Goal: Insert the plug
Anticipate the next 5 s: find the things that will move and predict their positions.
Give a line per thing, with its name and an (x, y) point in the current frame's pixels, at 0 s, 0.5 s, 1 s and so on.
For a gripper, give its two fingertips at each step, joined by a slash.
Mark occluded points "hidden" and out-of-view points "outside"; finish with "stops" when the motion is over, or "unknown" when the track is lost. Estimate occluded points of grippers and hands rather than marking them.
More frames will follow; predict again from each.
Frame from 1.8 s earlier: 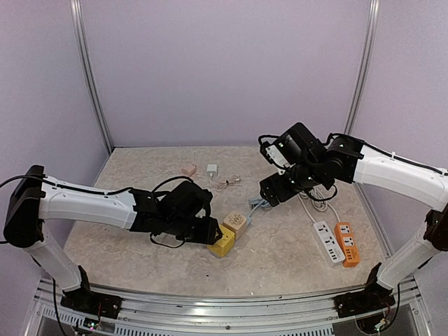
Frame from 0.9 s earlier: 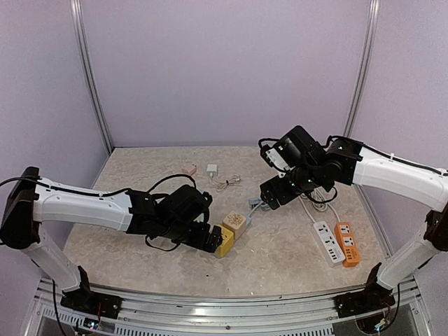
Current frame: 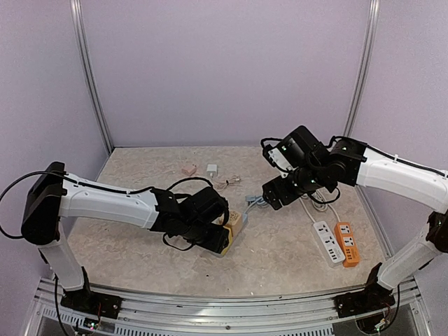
light blue power strip with yellow and beige cube adapters: (228, 233) (218, 234) (186, 240) (170, 240) (150, 239) (134, 237) (126, 235) (126, 235) (124, 230) (123, 213) (121, 199)
bundled light blue cable: (266, 200) (256, 199) (223, 196) (200, 196) (176, 197) (156, 198) (146, 198) (147, 198) (149, 195) (150, 187) (150, 181)
light blue charger plug: hidden hidden (187, 192) (184, 191) (176, 188) (171, 187) (170, 187) (170, 187) (171, 185) (173, 182) (174, 181)
robot's left gripper: (209, 238)/(226, 244) (199, 241)/(217, 246) (171, 254)/(189, 253) (160, 258)/(179, 252) (144, 258)/(160, 249) (132, 254)/(147, 243) (126, 250)/(141, 240) (127, 249)/(142, 240) (121, 243)/(138, 236) (113, 213)/(128, 207) (113, 204)/(128, 201)

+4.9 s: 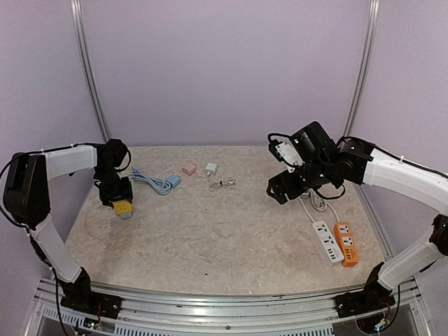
bundled light blue cable: (150, 181) (150, 181) (150, 181) (151, 181) (151, 181) (151, 181) (150, 175) (149, 166) (141, 160) stops
light blue charger plug: (174, 181) (174, 181) (174, 181) (174, 180) (175, 180) (175, 179) (178, 176) (182, 172) stops
robot's left gripper: (115, 205)/(130, 201) (104, 201)/(121, 200) (97, 200)/(119, 197) (115, 165)/(140, 170) (133, 176)/(152, 190) (136, 177)/(154, 192) (132, 167)/(152, 178) (130, 163)/(150, 170) (116, 164)/(137, 165) (126, 150)/(148, 145) (151, 138)/(176, 133)
robot's right gripper: (269, 192)/(291, 179) (268, 191)/(290, 178) (270, 191)/(292, 178) (271, 186)/(294, 174) (278, 186)/(301, 173) (282, 187)/(305, 175) (283, 190)/(306, 178) (286, 193)/(310, 181) (290, 205)/(312, 195) (297, 225)/(319, 219) (305, 228)/(327, 223)

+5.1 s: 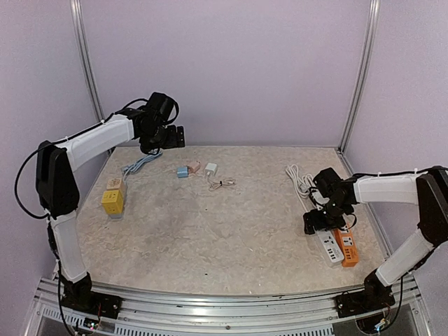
white power strip: (328, 243) (317, 236) (286, 209) (255, 204) (250, 209) stops
robot's left gripper: (155, 146)/(181, 142) (148, 163)/(176, 158) (149, 166)/(177, 161) (148, 172)/(177, 167) (153, 175)/(180, 170) (156, 166)/(179, 157) (165, 171)/(187, 166) (168, 174)/(190, 172) (174, 177)/(186, 176) (175, 177)/(184, 176) (187, 176)/(197, 175)
robot's right gripper: (306, 231)/(327, 227) (304, 226)/(316, 224) (273, 196)/(284, 195) (248, 198)/(263, 197) (244, 214)/(261, 214) (244, 200)/(262, 200) (269, 194)/(288, 194) (273, 200)/(292, 199) (273, 201)/(292, 199) (272, 202)/(291, 200) (272, 201)/(290, 192)

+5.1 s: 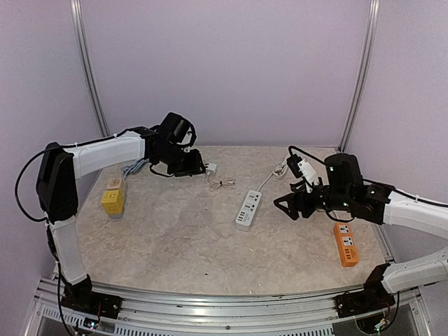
light blue charger plug: hidden (224, 191) (233, 202) (241, 214) (249, 224) (249, 226) (247, 209) (248, 195) (250, 195) (246, 196) (245, 194)
robot's left gripper: (194, 173)/(204, 172) (225, 195)/(232, 196) (241, 214)/(243, 217) (244, 223)/(244, 226) (245, 229)/(243, 232) (245, 232)/(243, 236) (227, 196)/(233, 206) (229, 190)/(250, 191) (228, 194)/(251, 194) (235, 193)/(252, 192) (239, 194)/(249, 193)
robot's right gripper: (275, 203)/(291, 189) (274, 214)/(283, 181) (260, 218)/(259, 181) (252, 236)/(245, 205) (252, 233)/(246, 209) (249, 233)/(245, 222) (246, 213)/(244, 203) (250, 204)/(252, 195) (250, 202)/(253, 193) (246, 204)/(248, 195) (244, 200)/(246, 192)

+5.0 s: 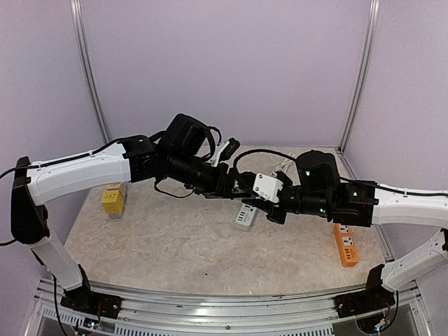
light blue charger plug: (245, 193) (248, 202) (246, 196) (247, 188) (252, 189) stops
robot's left gripper: (238, 194)/(250, 193) (240, 199)/(249, 198) (235, 189)/(240, 191) (241, 183)/(242, 186) (247, 186)/(248, 187) (250, 189)/(251, 189) stops
robot's right gripper: (244, 200)/(246, 192) (243, 216)/(254, 181) (268, 204)/(284, 168) (257, 218)/(266, 184) (249, 208)/(257, 180) (251, 199)/(255, 182) (255, 197)/(258, 186) (254, 200)/(259, 181) (252, 199)/(256, 186) (251, 203)/(256, 184) (251, 203)/(256, 183)

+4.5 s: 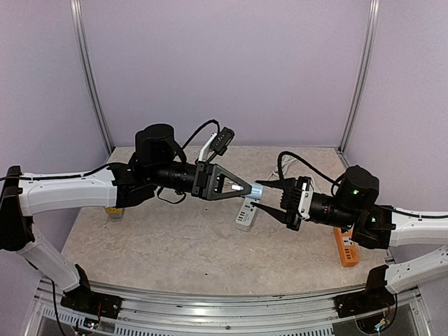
light blue charger plug: (254, 191) (254, 191) (254, 191) (254, 191) (253, 192) (262, 176) (282, 166) (294, 163) (301, 162) (300, 163) (295, 158)
robot's left gripper: (250, 190)/(250, 189) (250, 190)/(250, 189) (250, 189)/(250, 189) (251, 189)/(250, 189) (250, 191)/(250, 190) (237, 187)/(240, 185) (212, 193)/(234, 187) (213, 215)/(240, 213) (220, 215)/(247, 217) (215, 214)/(241, 217) (216, 212)/(242, 216)
robot's right gripper: (251, 203)/(256, 184) (252, 203)/(257, 183) (254, 200)/(258, 182) (253, 200)/(257, 184) (253, 199)/(256, 188) (264, 186)/(268, 175) (282, 174)/(288, 167) (298, 169)/(304, 163) (301, 168)/(307, 163) (299, 170)/(306, 165) (295, 163)/(302, 158)

